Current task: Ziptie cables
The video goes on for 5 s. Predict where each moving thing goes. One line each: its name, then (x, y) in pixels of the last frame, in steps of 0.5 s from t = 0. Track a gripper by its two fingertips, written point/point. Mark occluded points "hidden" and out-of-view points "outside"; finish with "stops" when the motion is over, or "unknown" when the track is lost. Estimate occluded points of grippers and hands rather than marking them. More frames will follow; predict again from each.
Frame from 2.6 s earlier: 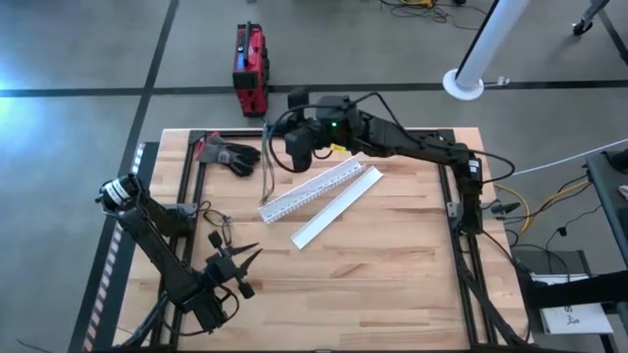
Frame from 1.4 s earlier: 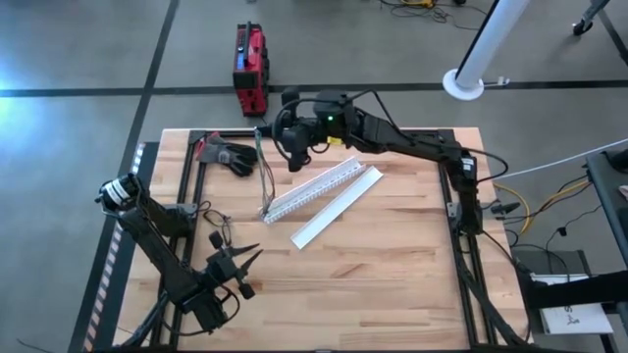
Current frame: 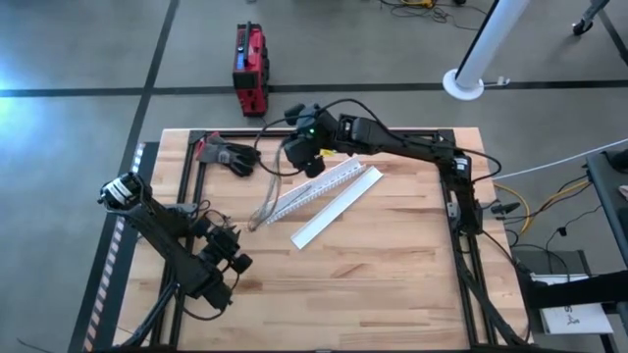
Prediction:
grey cable bundle: (274, 189) (283, 190) (293, 190) (298, 192) (300, 194) stops
right gripper: (281, 141)/(283, 145) (296, 147)/(299, 150) (312, 154)/(316, 156) (323, 163)/(327, 165) (328, 169)/(332, 171) (333, 172)/(337, 174) (334, 171)/(338, 173) (334, 170)/(339, 172) (334, 168)/(344, 172) (325, 177)/(337, 183) (314, 189)/(324, 197)

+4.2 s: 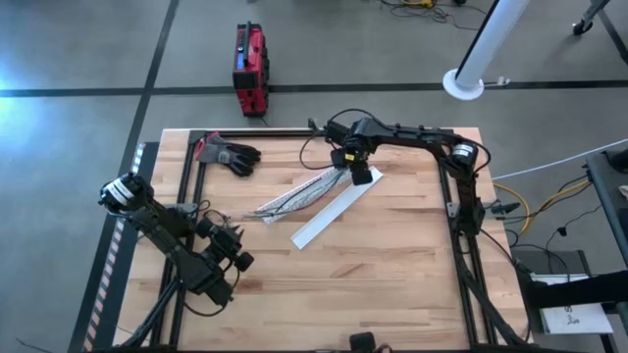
right gripper: (334, 168)/(346, 173) (320, 183)/(331, 190) (310, 193)/(319, 202) (304, 197)/(311, 208) (303, 196)/(308, 203) (306, 188)/(310, 193) (309, 188)/(312, 192) (303, 188)/(308, 193) (286, 186)/(289, 195) (276, 191)/(282, 197) (277, 201)/(281, 205)

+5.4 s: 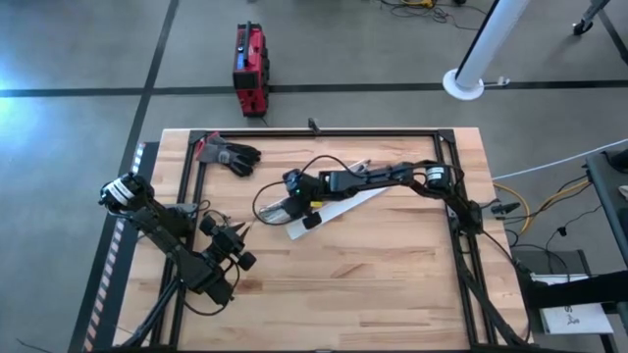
left gripper: (245, 222)/(250, 227) (245, 222)/(250, 227) (248, 221)/(252, 226) (252, 214)/(257, 217) (258, 212)/(263, 216) (267, 217)/(271, 223) (275, 221)/(278, 228) (278, 222)/(281, 230) stops

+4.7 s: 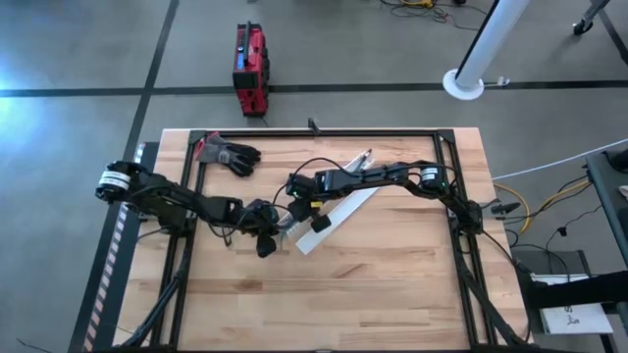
left gripper: (284, 226)/(286, 230) (281, 224)/(283, 228) (287, 227)/(289, 230) (294, 226)/(297, 229) (289, 227)/(290, 230) (270, 213)/(273, 218) (286, 219)/(289, 223) (303, 221)/(308, 227) (321, 220)/(329, 231) (326, 216)/(334, 231) (325, 215)/(332, 229)
right gripper: (289, 208)/(291, 212) (289, 204)/(291, 208) (293, 205)/(296, 209) (289, 206)/(292, 210) (290, 202)/(294, 206) (319, 198)/(324, 203) (344, 207)/(349, 212) (352, 212)/(357, 218) (359, 212)/(362, 222) (361, 215)/(364, 225) (358, 220)/(361, 226)

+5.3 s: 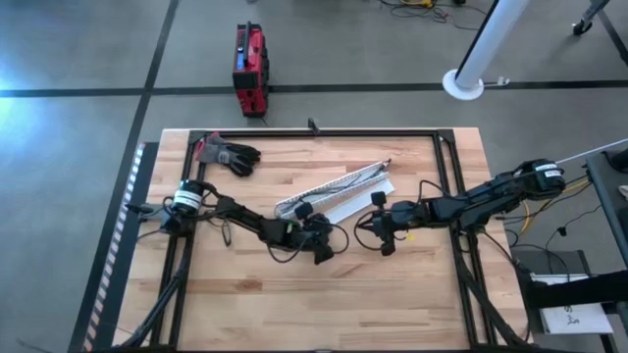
flat white duct cover: (343, 210) (343, 212) (341, 224) (338, 229) (333, 215) (333, 218) (335, 228) (341, 217) (349, 227) (352, 238) (353, 240)
left gripper: (325, 215)/(332, 228) (322, 218)/(329, 231) (319, 228)/(323, 240) (314, 231)/(318, 242) (308, 223)/(314, 228) (308, 227)/(314, 230) (310, 236)/(316, 238) (313, 236)/(319, 237) (312, 248)/(318, 251) (310, 257)/(316, 260) (311, 257)/(318, 261)
right gripper: (357, 223)/(360, 227) (355, 223)/(358, 227) (351, 223)/(353, 230) (348, 216)/(352, 235) (360, 199)/(366, 216) (355, 204)/(361, 219) (345, 215)/(351, 228) (345, 215)/(351, 226) (351, 224)/(355, 235) (355, 231)/(358, 244) (357, 234)/(360, 246)

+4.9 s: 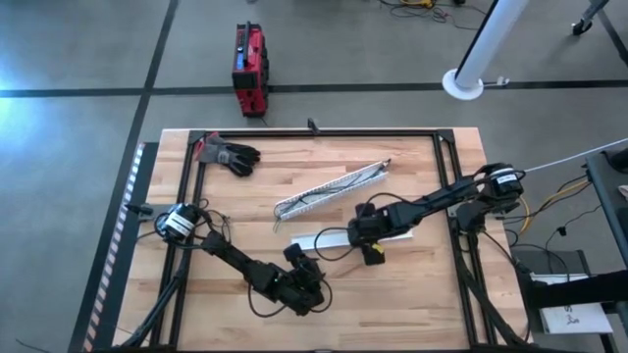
flat white duct cover: (352, 238) (354, 245) (356, 252) (357, 259) (341, 244) (338, 240) stops
left gripper: (310, 257)/(317, 260) (313, 258)/(321, 264) (317, 259)/(324, 268) (320, 260)/(328, 272) (325, 258)/(330, 272) stops
right gripper: (356, 232)/(360, 245) (358, 241)/(362, 249) (359, 249)/(363, 252) (361, 258)/(365, 256) (346, 242)/(350, 238) (342, 223)/(347, 221) (345, 213)/(354, 218) (339, 221)/(350, 227) (331, 230)/(345, 235) (333, 228)/(346, 232) (334, 234)/(346, 238)

